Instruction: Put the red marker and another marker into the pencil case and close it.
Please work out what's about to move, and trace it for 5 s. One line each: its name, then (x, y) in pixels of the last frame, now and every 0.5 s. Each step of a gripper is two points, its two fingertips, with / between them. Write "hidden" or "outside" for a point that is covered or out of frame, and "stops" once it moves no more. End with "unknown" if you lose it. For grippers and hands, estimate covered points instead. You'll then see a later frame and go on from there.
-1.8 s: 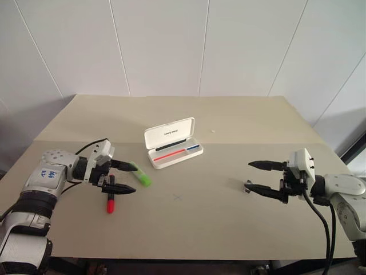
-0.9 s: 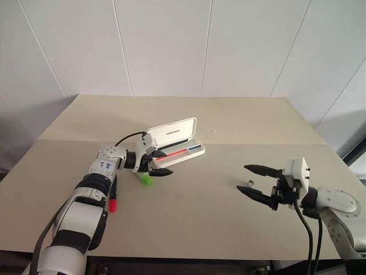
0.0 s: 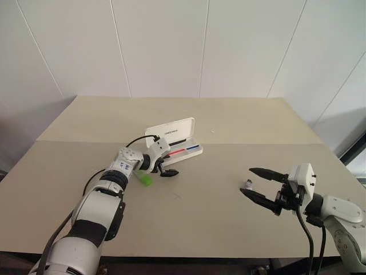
white pencil case: (174, 143) (171, 142) (175, 147) (184, 157) (188, 167) (192, 176) (194, 182) stops
left gripper: (170, 157)/(179, 172) (169, 159)/(173, 166) (169, 165)/(171, 170) (172, 177)/(174, 184) (177, 185)/(178, 196) (182, 194)/(182, 208) (184, 196)/(183, 219) (169, 175)/(176, 200) (121, 168)/(142, 171) (108, 173)/(127, 172) (107, 181)/(119, 181)
right gripper: (249, 169)/(240, 189) (248, 165)/(239, 185) (248, 167)/(240, 187) (250, 175)/(245, 197) (253, 175)/(248, 197) (255, 174)/(250, 196) (256, 174)/(252, 196) (256, 173)/(253, 196) (253, 167)/(251, 190) (249, 165)/(248, 187) (246, 164)/(245, 186)

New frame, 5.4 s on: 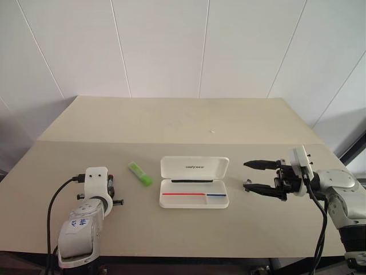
red and black marker: (110, 193) (125, 165) (154, 163) (185, 180) (194, 186) (193, 183) (193, 183) (193, 183) (193, 183) (196, 184) (198, 184)
left gripper: (105, 187)/(113, 187) (124, 160)/(130, 163) (156, 158)/(160, 164) (191, 175)/(192, 183) (201, 178)/(202, 190) (202, 175)/(203, 199) (189, 172)/(192, 199) (142, 151)/(158, 165) (118, 160)/(138, 155) (127, 165)/(145, 159) (135, 170)/(151, 163)
right gripper: (243, 164)/(243, 185) (243, 162)/(243, 185) (246, 164)/(245, 187) (249, 168)/(247, 192) (255, 173)/(250, 195) (255, 172)/(250, 194) (255, 170)/(251, 192) (255, 168)/(252, 190) (249, 165)/(248, 187) stops

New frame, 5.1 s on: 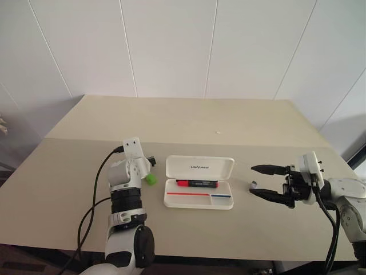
green marker: (145, 173) (143, 174) (143, 161) (150, 140) (177, 156) (187, 184) (184, 196) (184, 198) (187, 200) stops
left gripper: (137, 171)/(153, 163) (138, 172)/(149, 168) (142, 156)/(150, 156) (156, 130)/(162, 136) (187, 146)/(190, 157) (199, 178)/(200, 190) (197, 190)/(198, 201) (197, 192)/(198, 203) (201, 188)/(201, 208) (197, 181)/(198, 208) (180, 172)/(179, 202)
right gripper: (250, 168)/(249, 190) (251, 167)/(249, 188) (251, 167)/(249, 189) (252, 168)/(251, 192) (260, 176)/(260, 201) (266, 183)/(265, 207) (267, 187)/(265, 211) (268, 188)/(266, 213) (271, 187)/(267, 211) (261, 183)/(250, 199) (254, 179)/(236, 186)

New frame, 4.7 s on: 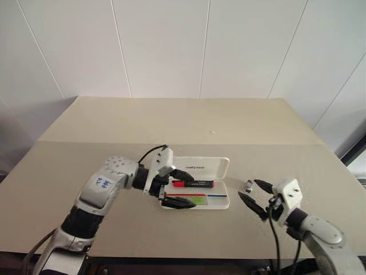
small grey eraser: (250, 187) (250, 187) (250, 187) (247, 187) (231, 189) (220, 194) (218, 199) stops
left gripper: (194, 179)/(196, 205) (171, 169)/(168, 199) (150, 162)/(146, 192) (145, 161)/(141, 190) (146, 161)/(143, 190) (144, 164)/(141, 193) (141, 168)/(138, 199) (149, 160)/(147, 180) (157, 151)/(155, 162) (168, 147)/(168, 148) (173, 159)/(173, 161)
right gripper: (254, 180)/(238, 192) (255, 179)/(236, 184) (257, 182)/(240, 185) (250, 185)/(242, 186) (227, 186)/(224, 190) (214, 187)/(214, 198) (212, 184)/(212, 205) (230, 178)/(229, 199) (247, 171)/(246, 193) (262, 166)/(261, 188) (265, 160)/(267, 183)

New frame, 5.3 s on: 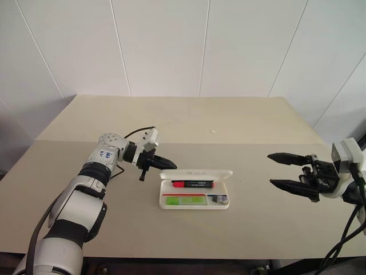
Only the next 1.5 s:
left gripper: (177, 167)/(176, 168) (177, 181)/(176, 183) (179, 188)/(177, 189) (178, 170)/(177, 172)

